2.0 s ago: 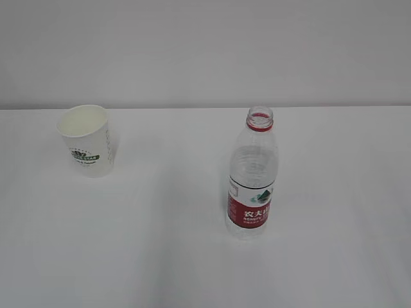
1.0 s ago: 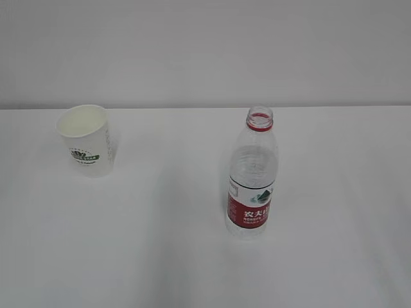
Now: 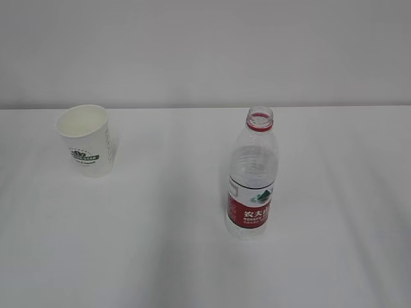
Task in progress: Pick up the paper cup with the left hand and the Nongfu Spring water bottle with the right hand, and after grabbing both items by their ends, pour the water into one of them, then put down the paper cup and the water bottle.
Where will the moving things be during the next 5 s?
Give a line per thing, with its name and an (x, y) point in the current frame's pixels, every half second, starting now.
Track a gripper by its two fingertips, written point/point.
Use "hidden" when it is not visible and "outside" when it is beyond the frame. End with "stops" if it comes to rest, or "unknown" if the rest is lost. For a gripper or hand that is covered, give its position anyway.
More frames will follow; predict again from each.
robot's left gripper: outside outside outside outside outside outside outside outside/(13, 159) (8, 189)/(39, 195) (20, 191)/(45, 199) (20, 191)/(45, 199)
robot's right gripper: outside outside outside outside (385, 22)/outside (359, 58)/(397, 49) (345, 96)/(380, 86) (342, 152)/(375, 142) (325, 179)/(356, 164) (314, 212)/(340, 191) (313, 218)/(339, 196)

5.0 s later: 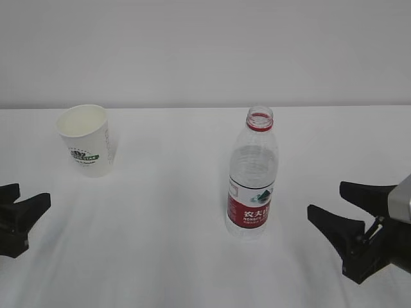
clear water bottle with red label: (252, 176) (252, 176) (252, 176) (252, 176) (252, 176) (252, 176) (252, 176) (252, 172) (250, 169) (248, 168) (246, 170)
robot's right gripper: (313, 218)/(339, 196) (311, 225)/(336, 199) (305, 242)/(327, 212) (285, 243)/(308, 207) (277, 221)/(301, 188) (270, 224)/(292, 192) (258, 219)/(276, 188) (249, 220)/(264, 189) (242, 207)/(256, 178) (217, 198)/(231, 169) (218, 210)/(231, 183)

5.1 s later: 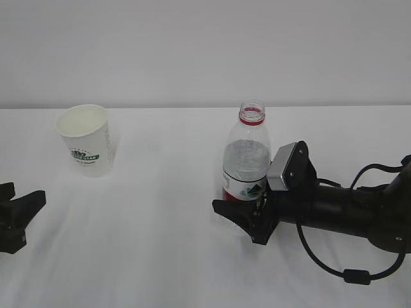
clear water bottle with red label: (245, 170) (245, 169) (243, 168) (246, 150) (257, 126) (288, 122) (338, 136) (354, 143) (369, 132) (374, 126) (374, 126)
robot's left gripper: (16, 190)/(41, 196) (16, 190)/(41, 196) (16, 190)/(41, 196) (16, 190)/(41, 196) (16, 190)/(41, 196) (16, 190)/(41, 196) (16, 190)/(41, 196) (16, 190)/(41, 196) (17, 191)/(41, 197) (21, 204)/(45, 210) (17, 186)/(56, 196)
robot's right gripper: (218, 210)/(231, 183) (219, 207)/(231, 184) (219, 207)/(230, 185) (220, 188)/(231, 165) (223, 165)/(237, 141) (248, 158)/(267, 139) (297, 173)/(322, 156) (316, 182)/(343, 167) (324, 174)/(352, 163) (329, 164)/(359, 155) (328, 164)/(358, 155)

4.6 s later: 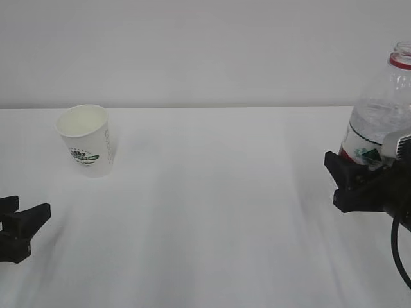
white paper cup: (87, 141) (87, 141) (87, 141) (87, 141) (86, 141) (86, 139) (84, 135) (84, 133) (89, 137) (80, 134) (82, 144)
robot's left gripper: (20, 204)/(47, 210) (20, 174)/(58, 185) (41, 172)/(76, 183) (53, 167)/(86, 178) (63, 165)/(94, 174) (72, 155)/(102, 163) (77, 145)/(106, 152) (80, 141)/(105, 147) (86, 144)/(110, 151) (77, 142)/(102, 151) (81, 154)/(104, 167)

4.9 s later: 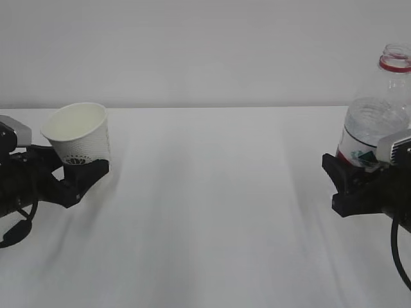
white paper cup: (80, 143) (88, 152) (99, 169) (112, 186) (160, 176) (207, 183) (243, 209) (258, 217) (249, 203) (232, 183) (214, 163)
clear water bottle with red label: (371, 128) (367, 130) (365, 131) (363, 132) (360, 134) (358, 135) (348, 140) (332, 132) (314, 105) (302, 88) (290, 74)
robot's left gripper: (80, 152)/(104, 164) (92, 158)/(112, 176) (107, 178)/(121, 202) (118, 190)/(128, 219) (169, 192)/(180, 226) (207, 184)/(218, 224) (250, 218)/(263, 267) (253, 219)/(267, 268) (241, 199)/(258, 241) (235, 195)/(250, 236) (198, 157)/(215, 189)
robot's right gripper: (326, 166)/(356, 154) (321, 168)/(350, 155) (318, 170)/(346, 156) (318, 170)/(346, 156) (317, 170)/(345, 157) (313, 172)/(341, 158) (308, 176)/(334, 160) (300, 177)/(324, 155) (282, 140)/(305, 114) (277, 124)/(296, 94) (272, 109)/(290, 77)

